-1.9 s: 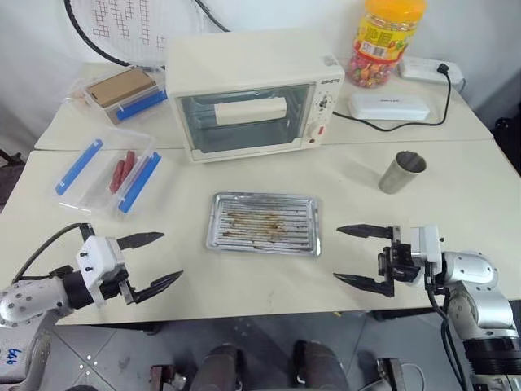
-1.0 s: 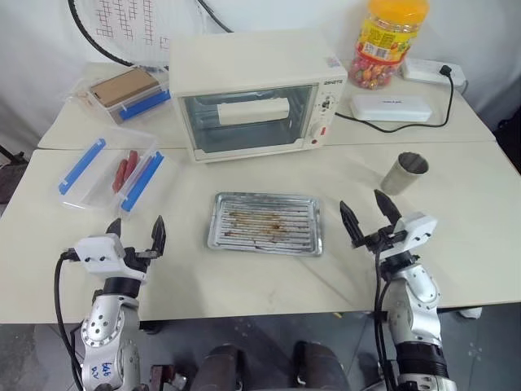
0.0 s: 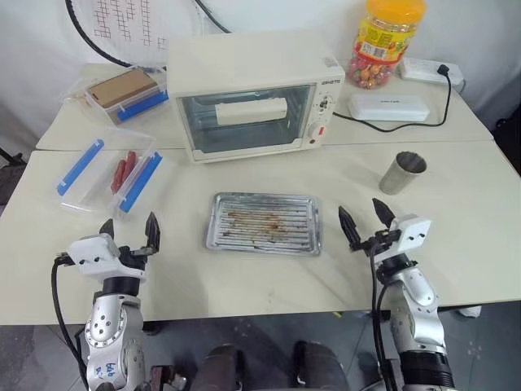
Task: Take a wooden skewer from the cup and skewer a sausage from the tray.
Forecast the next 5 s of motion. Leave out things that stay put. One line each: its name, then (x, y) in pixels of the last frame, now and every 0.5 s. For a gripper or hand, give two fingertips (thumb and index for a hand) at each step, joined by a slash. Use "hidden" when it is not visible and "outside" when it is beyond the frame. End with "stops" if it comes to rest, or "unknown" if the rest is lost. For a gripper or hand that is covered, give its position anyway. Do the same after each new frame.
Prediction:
left gripper: (112, 218)/(152, 211) (118, 217)/(159, 215) (119, 215)/(159, 213) (116, 218)/(156, 215) (112, 222)/(154, 218) (118, 228)/(159, 225) (121, 226)/(163, 224) (122, 225)/(164, 224) (123, 224)/(164, 223) (125, 224)/(164, 222) (125, 222)/(163, 217)

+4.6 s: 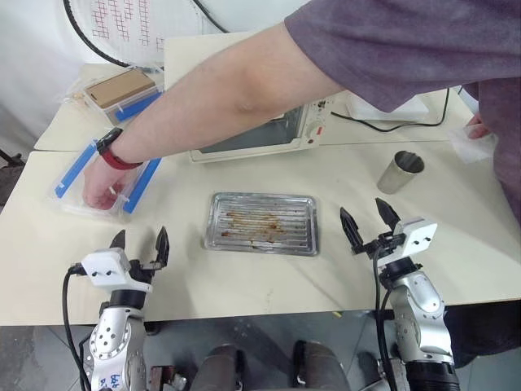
clear plastic box with blue latches: (107, 177) (109, 174) (112, 171) (112, 169) (111, 164) (112, 163) stops
left gripper: (125, 229)/(164, 226) (125, 220)/(163, 215) (126, 211)/(163, 205) (125, 207)/(161, 199) (123, 202)/(159, 196) (122, 199)/(158, 195) (122, 197)/(158, 194) (123, 198)/(159, 194) (121, 195)/(160, 193) (124, 204)/(164, 204) (112, 205)/(154, 209)
right gripper: (375, 197)/(341, 206) (380, 196)/(344, 204) (385, 194)/(347, 202) (390, 194)/(350, 200) (381, 187)/(340, 196) (375, 186)/(336, 195) (373, 187)/(334, 194) (378, 187)/(339, 194) (384, 187)/(345, 194) (377, 191)/(339, 201) (366, 189)/(331, 201)

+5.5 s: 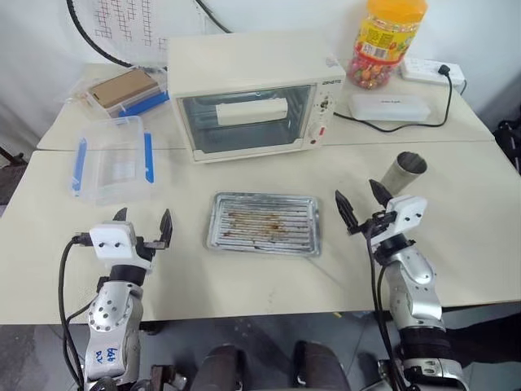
red sausage: hidden hidden hidden hidden hidden (456, 62) hidden (261, 226) stops
white paper tissue: hidden hidden hidden hidden hidden (442, 81) (291, 183) (332, 171) (488, 132) hidden (515, 115)
wooden skewer: hidden hidden hidden hidden hidden hidden hidden hidden hidden (416, 136) (404, 147)
wooden skewer: hidden hidden hidden hidden hidden hidden hidden hidden hidden (415, 132) (407, 150)
wooden skewer: hidden hidden hidden hidden hidden hidden hidden hidden hidden (425, 132) (415, 148)
left gripper: (127, 207)/(168, 209) (135, 197)/(175, 197) (145, 199)/(182, 200) (141, 200)/(179, 201) (140, 197)/(177, 198) (143, 195)/(179, 197) (136, 197)/(173, 196) (132, 201)/(169, 199) (131, 199)/(169, 198) (137, 204)/(175, 209) (147, 215)/(180, 228)
right gripper: (370, 179)/(336, 190) (365, 183)/(333, 194) (368, 181)/(335, 191) (372, 184)/(337, 195) (375, 186)/(339, 197) (379, 190)/(343, 201) (379, 193)/(343, 204) (378, 189)/(342, 202) (375, 192)/(340, 206) (366, 204)/(335, 223) (359, 214)/(332, 238)
hand on the left: outside outside outside outside outside outside outside outside outside (415, 135)/(404, 142) (410, 143)/(393, 157)
hand on the right: outside outside outside outside outside (402, 80)/(394, 99) (287, 155)/(279, 178) (321, 145)/(320, 168) (470, 132)/(478, 153) (515, 118)/(519, 127) (505, 114)/(510, 126)

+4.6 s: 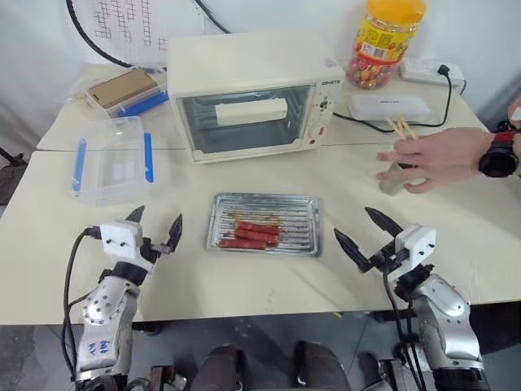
white paper tissue: (518, 114) (514, 115) (511, 115) (509, 115) (509, 113) (508, 112) (503, 112) (470, 119) (413, 130) (424, 130) (445, 126)
wooden skewer: (405, 138) (403, 149) (402, 159) (402, 163) (404, 163) (406, 163) (407, 163) (405, 164) stops
wooden skewer: (405, 140) (408, 152) (411, 164) (410, 167) (409, 164) (408, 161) (409, 161) (406, 163) (405, 163) (406, 162) (410, 167)
wooden skewer: (415, 138) (415, 151) (415, 163) (411, 169) (410, 167) (409, 165) (410, 164) (407, 165) (406, 164) (408, 166) (417, 176)
left gripper: (145, 205)/(182, 213) (147, 217)/(179, 232) (149, 230)/(177, 251) (151, 234)/(178, 258) (154, 236)/(181, 259) (157, 237)/(183, 261) (160, 234)/(187, 257) stops
right gripper: (365, 207)/(334, 228) (357, 215)/(331, 241) (350, 224)/(329, 253) (347, 227)/(328, 257) (346, 229)/(327, 259) (344, 231)/(326, 261) (346, 228)/(328, 259) (346, 224)/(327, 255) (343, 218)/(324, 249) (341, 217)/(323, 249) (342, 226)/(324, 258)
hand on the left: (407, 140)/(395, 147) (411, 144)/(393, 159) (415, 148)/(391, 172) (428, 147)/(396, 174) (424, 147)/(403, 158) (419, 147)/(409, 141) (418, 155)/(404, 160) (414, 158)/(397, 166) (416, 155)/(404, 163) (437, 169)/(430, 184) (408, 176)/(402, 189)
hand on the right: (510, 112)/(514, 125) (504, 114)/(509, 126) (497, 116)/(503, 127) (493, 115)/(500, 127) (492, 113)/(499, 126) (491, 112)/(498, 124) (481, 114)/(484, 123) (449, 124)/(448, 134) (399, 139)/(395, 153) (407, 134)/(402, 146) (420, 127)/(417, 138)

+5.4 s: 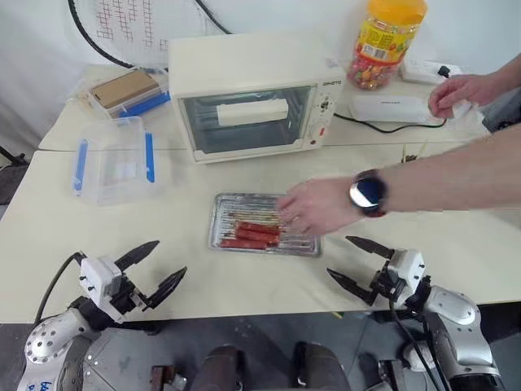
red sausage: (258, 228) hidden hidden (277, 218) (277, 218) hidden (280, 229) stops
red sausage: (256, 236) (256, 235) hidden (245, 215) (245, 215) (248, 219) stops
red sausage: (243, 244) (243, 244) (243, 244) (256, 244) (256, 242) (254, 248) stops
metal baking tray: (264, 224) (264, 224) (264, 224) (264, 224) (264, 224) (265, 231) (265, 233) (265, 233) (265, 233) (269, 233) (270, 233)
white toaster oven: (254, 95) (254, 95) (254, 95) (254, 95) (254, 95) (254, 95) (253, 95) (256, 93) (258, 87) (264, 85) (263, 85)
white paper tissue: (466, 115) (502, 108) (493, 106) (503, 112) (499, 111) (451, 84) (365, 53) (369, 55) (369, 48) (417, 47) hidden
white plastic case: (389, 107) (389, 107) (389, 107) (389, 107) (389, 107) (389, 107) hidden hidden (400, 114) (404, 114) (404, 114)
left gripper: (160, 241)/(187, 266) (164, 235)/(188, 262) (170, 231)/(194, 257) (168, 231)/(191, 257) (168, 232)/(191, 258) (168, 232)/(190, 258) (167, 235)/(190, 261) (160, 242)/(183, 269) (144, 231)/(175, 251) (140, 228)/(174, 244) (156, 239)/(181, 265)
right gripper: (345, 237)/(326, 268) (348, 243)/(327, 276) (353, 239)/(331, 271) (354, 239)/(331, 271) (353, 241)/(331, 273) (352, 241)/(331, 274) (352, 242)/(333, 275) (346, 233)/(328, 267) (345, 227)/(326, 260) (358, 228)/(333, 255) (357, 227)/(335, 258)
hand on the left: (289, 198)/(277, 204) (267, 204)/(254, 217) (243, 202)/(234, 208) (256, 232)/(245, 244) (267, 241)/(257, 254) (262, 211)/(249, 223) (277, 105)/(247, 119) (274, 73)/(240, 87) (284, 70)/(251, 84) (401, 69)/(378, 85) outside
hand on the right: (438, 106)/(434, 115) (471, 103)/(468, 112) (466, 103)/(461, 110) (470, 108)/(466, 116) (464, 108)/(460, 116) (426, 79)/(419, 85) (336, 43)/(326, 37) (342, 46)/(332, 38) (345, 42)/(332, 34) (391, 46)/(379, 33) outside

